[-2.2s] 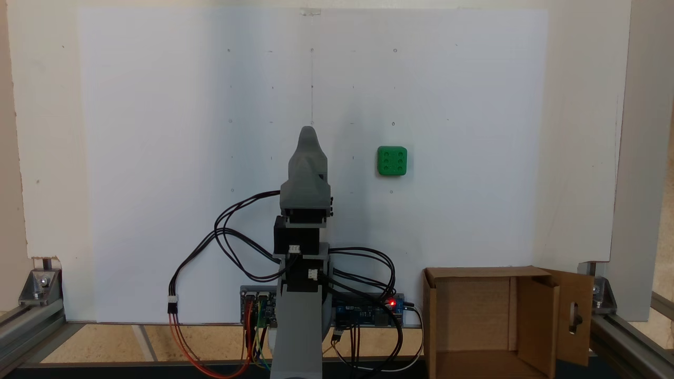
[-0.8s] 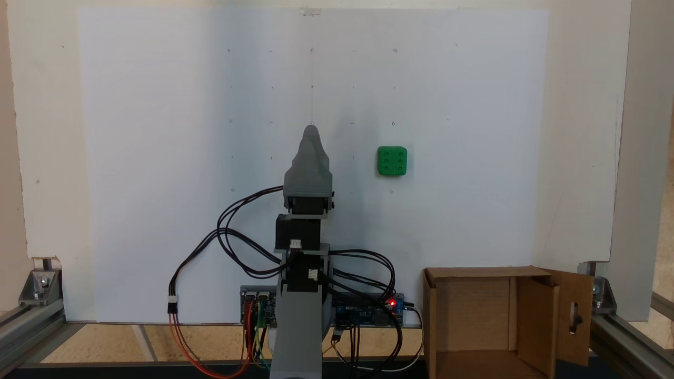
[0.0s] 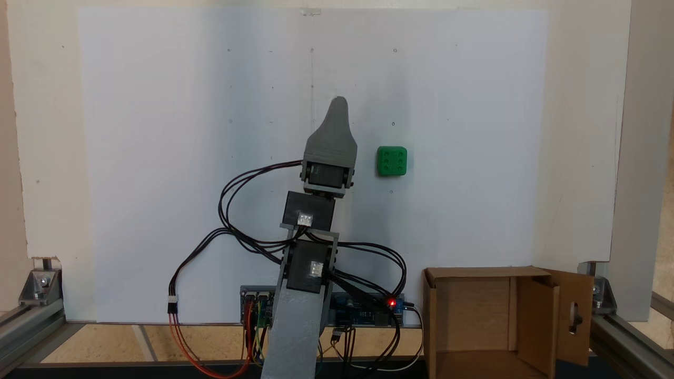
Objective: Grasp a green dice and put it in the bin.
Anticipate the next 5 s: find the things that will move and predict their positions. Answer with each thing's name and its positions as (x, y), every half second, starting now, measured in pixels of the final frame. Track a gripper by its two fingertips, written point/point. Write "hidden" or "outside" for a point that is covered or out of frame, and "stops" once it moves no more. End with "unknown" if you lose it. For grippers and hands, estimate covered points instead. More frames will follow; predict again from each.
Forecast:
gripper: (337, 94)/(335, 104) (393, 127)/(378, 160) (386, 171)/(374, 217) (396, 146)/(387, 193) (405, 130)/(396, 175) (401, 128)/(393, 172) (391, 129)/(387, 172) (396, 120)/(393, 163) (396, 121)/(392, 162) (397, 124)/(394, 161) (394, 140)/(392, 159)

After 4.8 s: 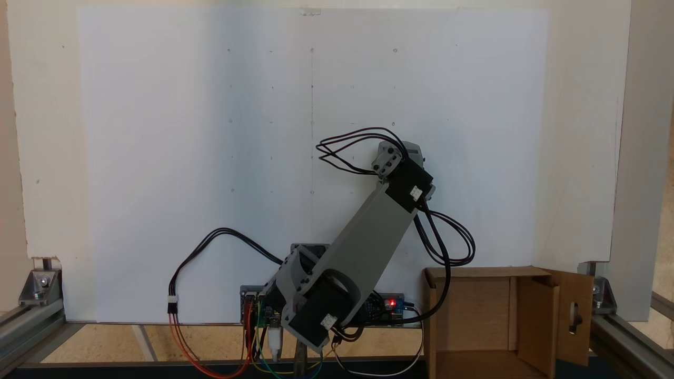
green dice: hidden hidden (479, 279) (483, 319) (491, 327) stops
gripper: (395, 142)/(393, 161) (430, 130)/(423, 152) (512, 266)/(486, 272) (516, 324)/(493, 321) (592, 361)/(538, 344) (546, 125)/(495, 151) (310, 84)/(310, 123) (307, 87)/(308, 113) (302, 102)/(305, 116) (300, 136)/(303, 131) (298, 159)/(301, 142)

